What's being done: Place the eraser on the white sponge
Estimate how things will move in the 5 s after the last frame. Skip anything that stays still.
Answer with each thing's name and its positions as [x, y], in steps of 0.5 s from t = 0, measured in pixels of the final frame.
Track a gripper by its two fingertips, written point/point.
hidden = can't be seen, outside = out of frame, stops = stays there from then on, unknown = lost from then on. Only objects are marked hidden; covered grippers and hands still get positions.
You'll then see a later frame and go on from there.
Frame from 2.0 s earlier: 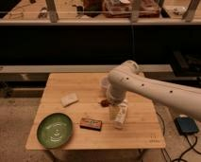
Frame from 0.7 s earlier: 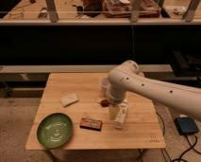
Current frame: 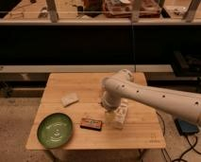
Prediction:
robot's right gripper: [106, 123]/[101, 102] [105, 124]/[99, 103] [105, 126]/[98, 106] [108, 128]/[100, 109] [109, 129]/[99, 111] [109, 128]/[98, 112] [108, 129]/[97, 112] [99, 133]/[90, 113] [97, 132]/[91, 113] [98, 131]/[92, 112] [96, 124]/[92, 112]

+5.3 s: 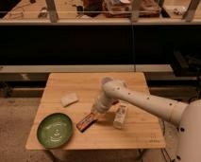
black eraser with orange label: [87, 122] [87, 122] [87, 122] [87, 122] [87, 122] [87, 122] [87, 122] [86, 121] [85, 116] [81, 110] [77, 103]
robot's right gripper: [94, 119]/[91, 111] [90, 108]/[88, 103] [96, 117]/[85, 104] [102, 114]/[85, 105] [103, 121]/[86, 111] [100, 125]/[84, 114] [92, 121]/[86, 116] [89, 118]/[88, 117] [88, 113]/[87, 112] [83, 104]/[82, 104] [78, 98]/[77, 97]

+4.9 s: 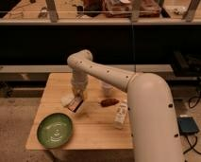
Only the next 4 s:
black eraser with orange label: [76, 103] [79, 99] [82, 95] [76, 91] [72, 88] [71, 89] [69, 91] [68, 93] [67, 92]
robot's right gripper: [78, 98]/[77, 97] [80, 93]/[79, 93] [88, 90]/[87, 89] [78, 86]/[77, 86] [73, 83]/[73, 83] [76, 84]/[76, 83] [74, 88]/[73, 87] [74, 90]/[72, 88] [76, 94]/[68, 84]

